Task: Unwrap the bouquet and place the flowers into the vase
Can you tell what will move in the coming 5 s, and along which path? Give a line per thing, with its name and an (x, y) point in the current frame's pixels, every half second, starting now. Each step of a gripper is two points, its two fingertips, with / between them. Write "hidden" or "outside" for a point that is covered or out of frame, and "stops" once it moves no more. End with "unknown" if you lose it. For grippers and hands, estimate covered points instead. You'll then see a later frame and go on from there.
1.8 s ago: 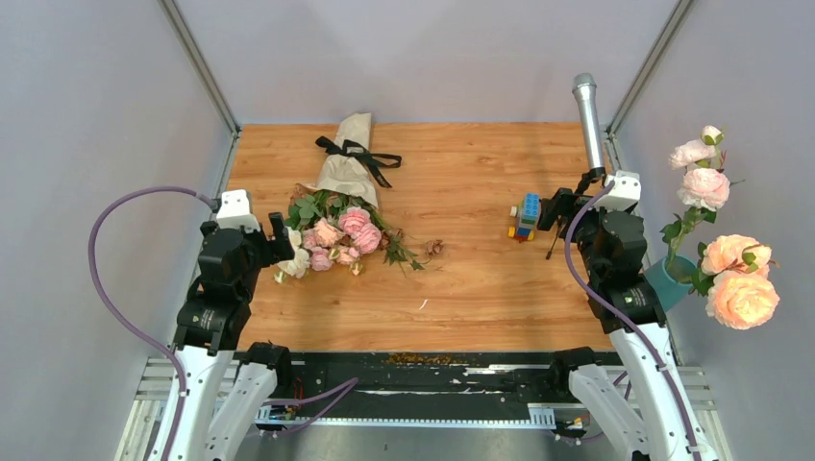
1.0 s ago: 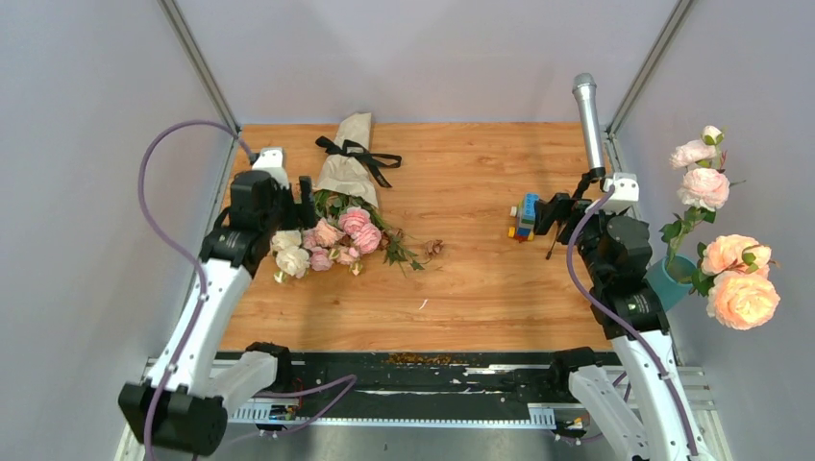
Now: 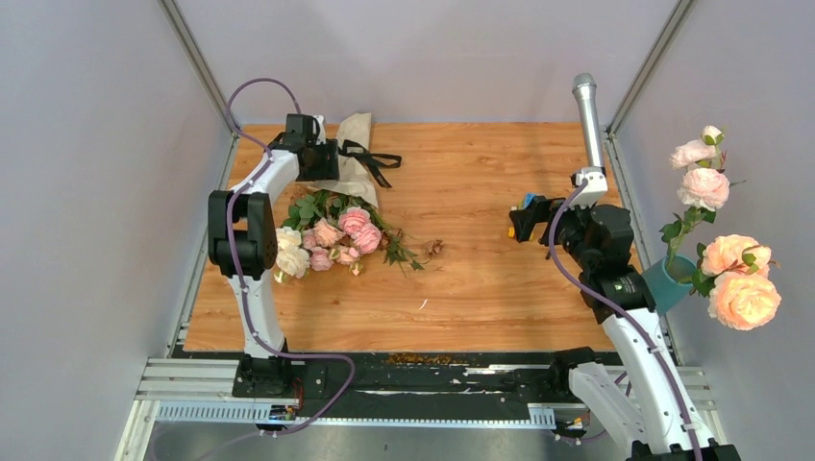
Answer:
paper-wrapped rose bouquet: (343, 208) (343, 213) (343, 218) (350, 228) (371, 246) (388, 259) stops
black ribbon: (359, 157) (359, 161) (358, 164) (366, 173) (388, 190) (408, 201) stops
robot's left gripper: (315, 178)/(338, 177) (323, 181)/(336, 179) (334, 184)/(334, 184) (334, 203)/(334, 203) (356, 221)/(356, 221) (378, 226)/(378, 226) (359, 191)/(386, 186) (324, 197)/(352, 193) (315, 198)/(345, 199) stops
robot's right gripper: (511, 213)/(547, 209) (507, 215)/(542, 210) (505, 215)/(541, 210) (506, 215)/(542, 210) (507, 217)/(543, 211) (506, 217)/(542, 212) (493, 219)/(524, 212) (434, 237)/(459, 230) (438, 238)/(457, 235) (434, 241)/(447, 237) (435, 242)/(444, 240)

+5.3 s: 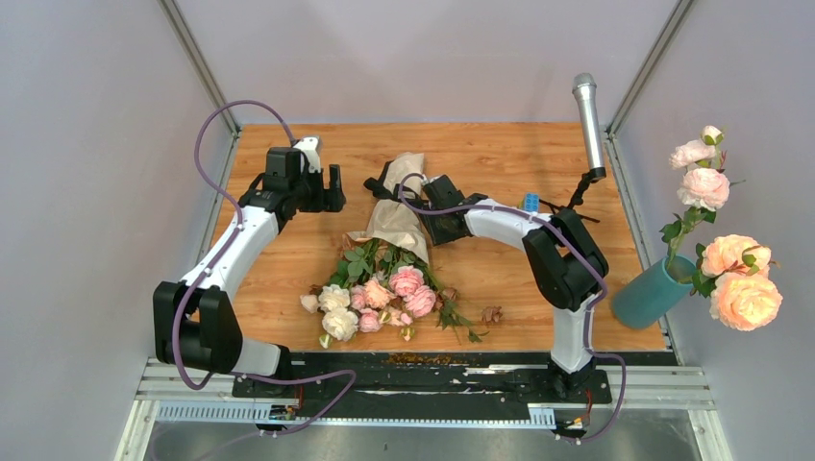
robot's left gripper: (314, 199)/(344, 200) (314, 199)/(345, 200) (328, 198)/(355, 192) (356, 205)/(373, 195) (363, 202)/(378, 192) (372, 199)/(382, 192) (379, 197)/(379, 197) (377, 180)/(377, 180) (385, 185)/(387, 185) (358, 186)/(374, 182) (344, 191)/(364, 191)
robot's right gripper: (435, 241)/(443, 238) (440, 237)/(441, 237) (452, 239)/(452, 239) stops

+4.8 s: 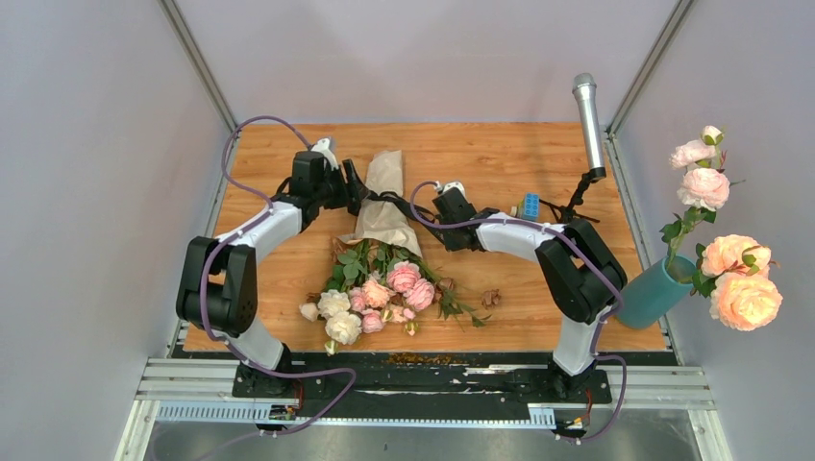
robot's left gripper: (349, 196)/(369, 191) (340, 197)/(356, 197) (344, 202)/(357, 202) (351, 204)/(362, 205) (361, 200)/(364, 200) (359, 200)/(359, 200) (351, 201)/(351, 201) stops
robot's right gripper: (453, 242)/(454, 242) (453, 243)/(454, 242) (453, 243)/(454, 243) (453, 243)/(454, 243) (455, 244)/(456, 244) (460, 242)/(461, 242) (467, 240)/(467, 239) (466, 242)/(467, 241) (437, 213)/(448, 209) (410, 200)/(420, 194) (397, 198)/(404, 194)

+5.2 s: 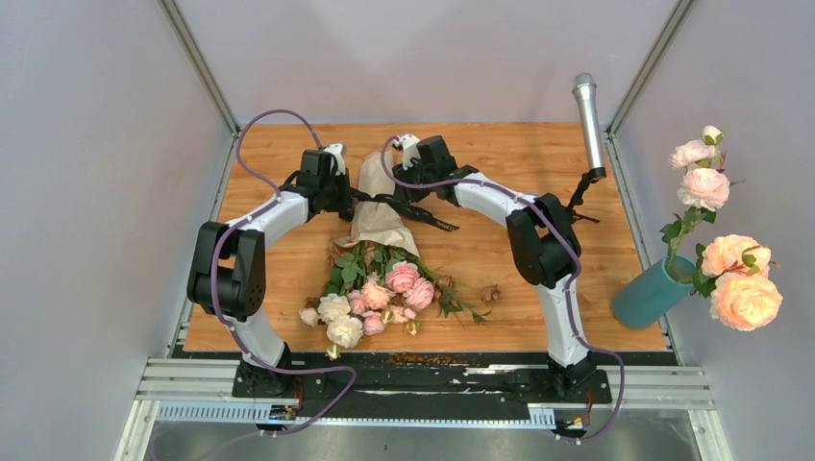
black ribbon: (395, 205) (395, 205) (395, 205) (395, 205) (394, 205) (392, 205) (391, 205) (390, 205) (388, 205) (384, 205) (376, 204)
robot's left gripper: (353, 203)/(353, 203) (353, 204)/(353, 204) (352, 203)/(352, 203) (348, 205)/(348, 205) (344, 205)/(344, 205) (342, 208)/(342, 208) (339, 209)/(339, 209) (335, 211)/(335, 211) (329, 211)/(329, 211) (321, 209)/(321, 209) (303, 209)/(303, 209)
robot's right gripper: (395, 197)/(401, 193) (394, 197)/(398, 195) (396, 192)/(396, 192) (400, 193)/(400, 193) (402, 191)/(403, 191) (403, 192)/(404, 191) (406, 191)/(406, 190) (411, 191)/(412, 191) (420, 192)/(420, 192) (425, 190)/(426, 190) (431, 190)/(431, 190)

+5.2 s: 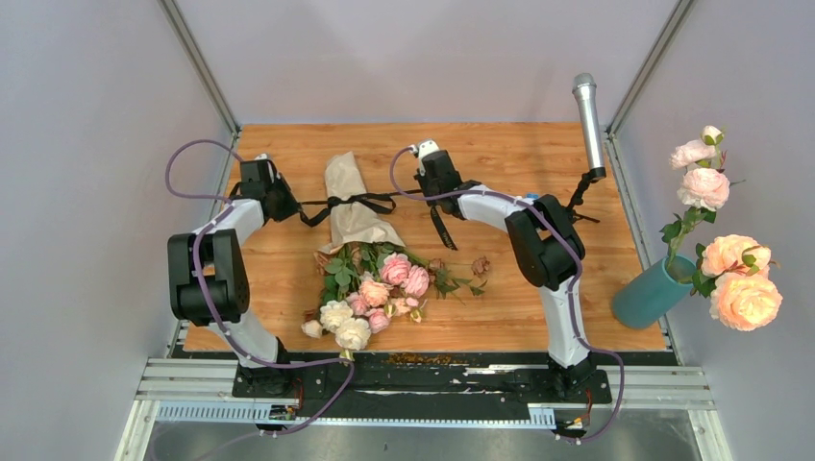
black ribbon: (373, 204) (370, 204) (366, 204) (365, 204) (362, 202) (358, 199) (353, 200) (354, 204) stops
robot's left gripper: (299, 208)/(299, 208) (290, 208)/(290, 208) (285, 210)/(285, 210) (284, 212)/(284, 212) (278, 211)/(278, 211) (257, 204)/(257, 204) (221, 209)/(221, 209) (184, 212)/(184, 212) (209, 219)/(237, 201) (314, 205)/(342, 199) (337, 212)/(355, 208)
robot's right gripper: (433, 190)/(433, 190) (440, 190)/(441, 190) (448, 193)/(449, 193) (456, 192)/(457, 192) (471, 192)/(471, 192) (475, 192)/(476, 191) (486, 189)/(486, 189) (492, 190)/(492, 190) (471, 190)/(491, 186) (413, 208)/(432, 201) (385, 222)/(402, 216)

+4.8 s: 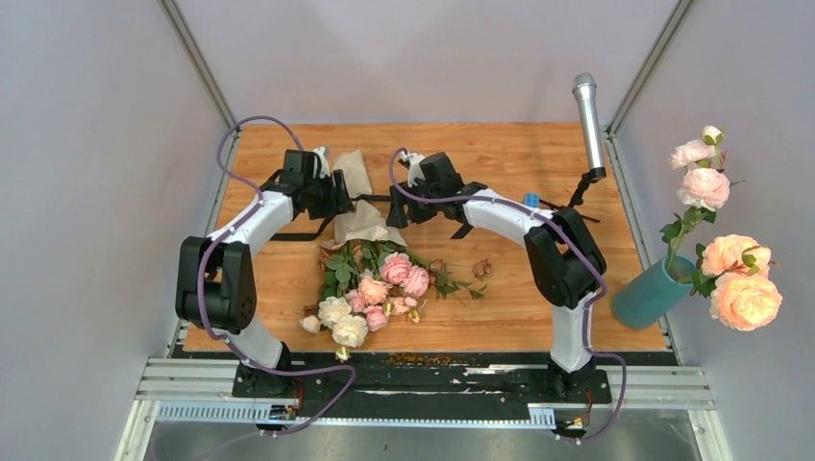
robot's left gripper: (335, 213)/(355, 209) (338, 216)/(350, 214) (344, 226)/(346, 226) stops
robot's right gripper: (389, 222)/(406, 216) (383, 225)/(394, 220) (381, 237)/(390, 233) (369, 207)/(383, 201) (366, 205)/(378, 200) (363, 202)/(375, 197) (368, 201)/(368, 200) (374, 208)/(374, 208) (364, 200)/(369, 196) (359, 204)/(362, 201) (355, 204)/(359, 200)

